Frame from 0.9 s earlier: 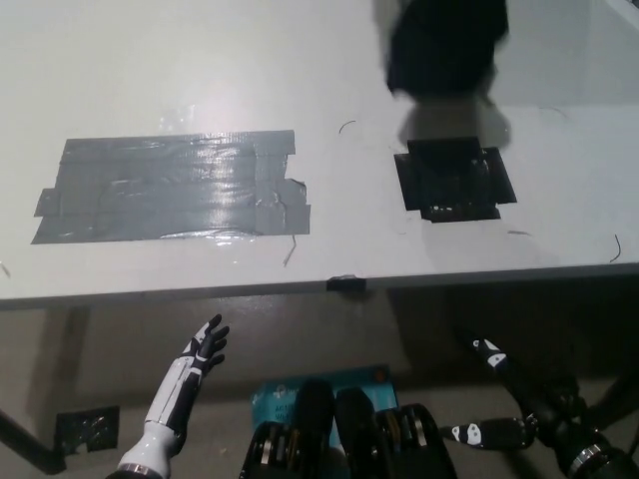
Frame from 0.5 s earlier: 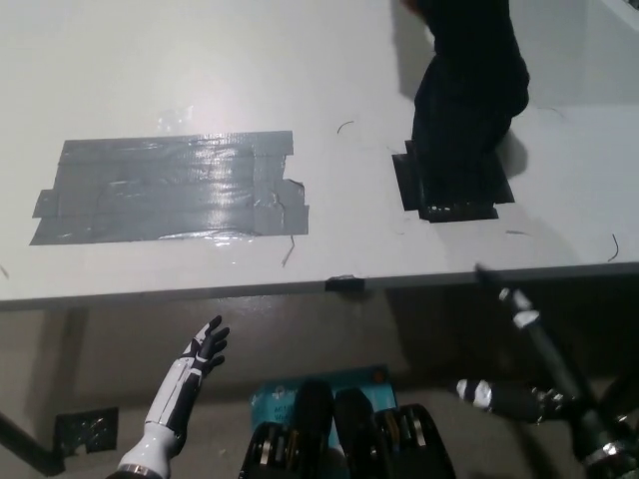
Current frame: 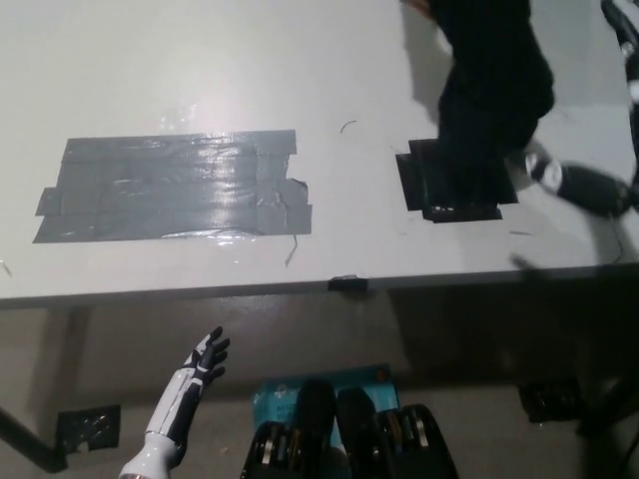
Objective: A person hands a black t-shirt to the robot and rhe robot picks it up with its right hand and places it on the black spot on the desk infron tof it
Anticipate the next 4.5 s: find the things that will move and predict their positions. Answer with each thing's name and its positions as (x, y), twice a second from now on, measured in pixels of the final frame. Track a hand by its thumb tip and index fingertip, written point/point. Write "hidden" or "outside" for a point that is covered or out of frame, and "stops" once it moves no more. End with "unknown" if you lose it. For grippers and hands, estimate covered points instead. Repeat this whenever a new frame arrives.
black t-shirt: (493, 74) (519, 70) (534, 67) (544, 55) (498, 52) (423, 164) (421, 175) (418, 177) (412, 180) (408, 180)
left robot hand: (224, 370)/(221, 327) (225, 371)/(222, 328) (226, 371)/(223, 328) (226, 368)/(224, 325) (229, 368)/(227, 325) (235, 370)/(231, 324) (238, 372)/(232, 324) (242, 380)/(232, 327) (245, 380)/(235, 327) (242, 383)/(235, 332)
right robot hand: (510, 158)/(606, 2) (489, 102)/(561, 1) (492, 55)/(524, 0) (527, 30)/(551, 0) (481, 49)/(491, 0) (419, 175)/(412, 103) (424, 205)/(407, 131) (413, 184)/(404, 68) (430, 97)/(479, 0) (441, 299)/(482, 183)
human hand: (435, 19)/(446, 12) (462, 25)/(471, 14) (474, 25)/(488, 22) (470, 25)/(480, 15) outside outside outside outside outside outside

